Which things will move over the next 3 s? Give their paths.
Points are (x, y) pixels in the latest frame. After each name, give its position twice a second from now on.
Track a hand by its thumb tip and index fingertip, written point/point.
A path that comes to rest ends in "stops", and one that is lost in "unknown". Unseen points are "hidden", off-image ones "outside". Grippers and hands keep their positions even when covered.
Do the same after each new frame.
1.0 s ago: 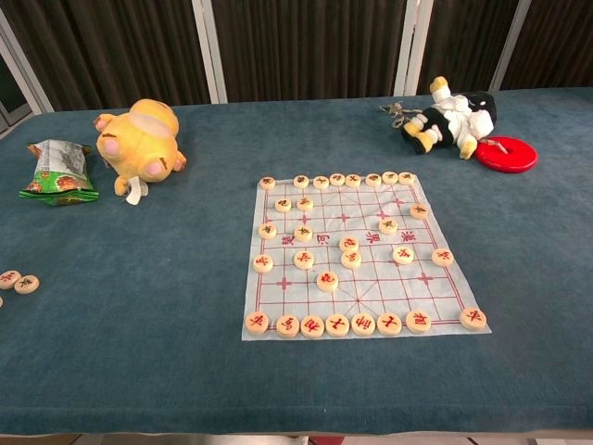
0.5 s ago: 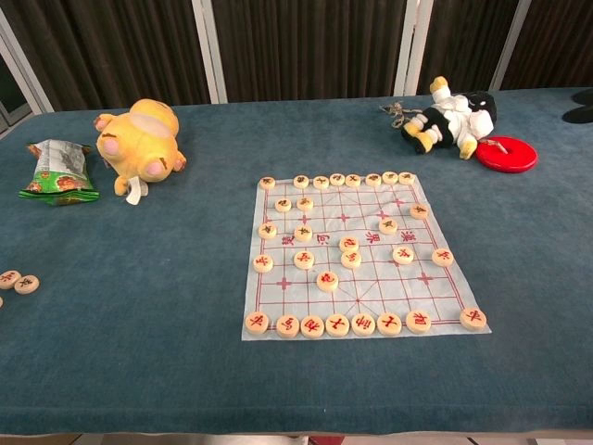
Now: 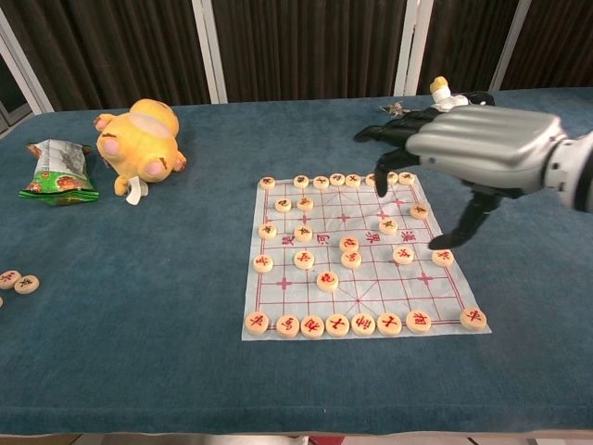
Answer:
round xiangqi piece with red cannon character: (327, 281) (327, 281) (327, 281) (327, 281) (329, 283) (340, 275) (353, 277)
silver and black robot hand: (431, 245)/(381, 194) (370, 280)/(338, 248) (347, 285)/(325, 262) (340, 290)/(322, 270) (338, 292)/(322, 273) (348, 285)/(334, 265) (362, 286)/(347, 267)

